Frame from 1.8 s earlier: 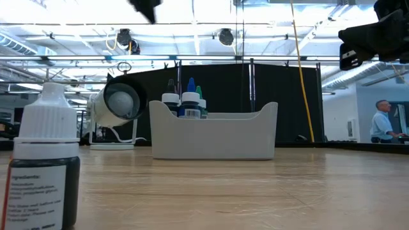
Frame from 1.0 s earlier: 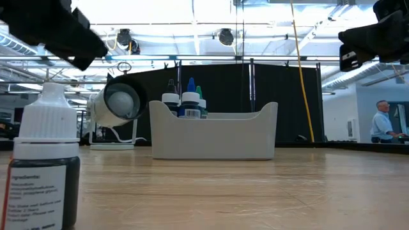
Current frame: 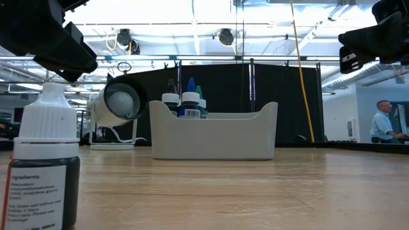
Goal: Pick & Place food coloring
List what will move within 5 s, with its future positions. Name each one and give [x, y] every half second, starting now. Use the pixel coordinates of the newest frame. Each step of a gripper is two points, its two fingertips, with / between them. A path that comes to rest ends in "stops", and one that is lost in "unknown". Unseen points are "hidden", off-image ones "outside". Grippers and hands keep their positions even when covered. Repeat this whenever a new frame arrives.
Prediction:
robot's left gripper: [94, 65]/[90, 61] [91, 68]/[90, 67] [74, 55]/[73, 53] outside outside outside outside outside outside outside outside

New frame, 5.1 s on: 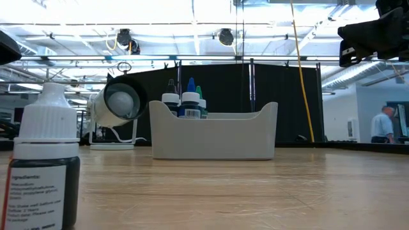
bottle with pale purple label: hidden hidden hidden hidden hidden hidden hidden hidden [47, 3] [144, 2] [231, 32]
robot's left gripper: outside outside outside outside outside outside outside outside [12, 14]/outside outside [257, 20]/[258, 12]

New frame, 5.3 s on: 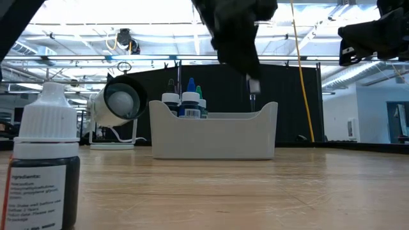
bottle with pale purple label: [253, 79] [246, 105] hidden hidden hidden hidden hidden hidden hidden hidden hidden
robot's left gripper: [263, 78]/[265, 76] [256, 106]/[258, 106] [255, 120]/[256, 121] [254, 130]/[255, 132] [254, 131]/[256, 133] [262, 101]/[267, 103] [184, 62]/[181, 61] [128, 41]/[127, 41] [105, 37]/[105, 36] outside outside

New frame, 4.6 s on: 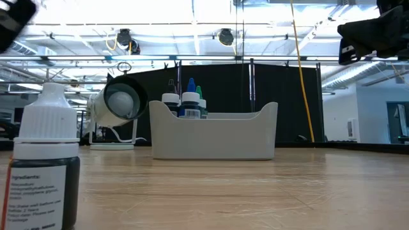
bottle with orange label: hidden hidden hidden hidden hidden hidden hidden hidden hidden [242, 28] [253, 97]
robot's left gripper: outside outside outside outside outside [2, 164]/outside outside [18, 61]/outside outside [256, 29]/[261, 24] [262, 98]/[267, 98]

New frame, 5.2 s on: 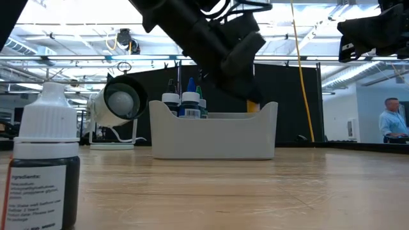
bottle with orange label: [253, 101] [247, 112] [248, 114] hidden hidden hidden hidden hidden hidden hidden hidden
robot's left gripper: [261, 99]/[266, 99] [255, 110]/[260, 111] [258, 110]/[261, 112] [260, 115]/[263, 115] [257, 117]/[259, 118] [258, 118]/[261, 118] [259, 117]/[263, 117] outside outside outside [97, 110]/outside

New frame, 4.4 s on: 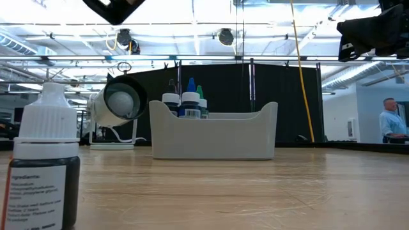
white-capped bottle with red-edged label: [43, 163] [43, 163] [43, 163] [43, 163] [43, 163] [43, 163] [43, 163] [43, 163] [42, 164] [37, 167] [33, 169]
robot's left gripper: outside [93, 87]/outside [100, 132]/outside [104, 138]/outside [102, 140]/outside [104, 136]/outside [97, 159]/outside [93, 150]/outside [49, 171]/outside [66, 151]/[46, 151] [107, 147]/[93, 146]

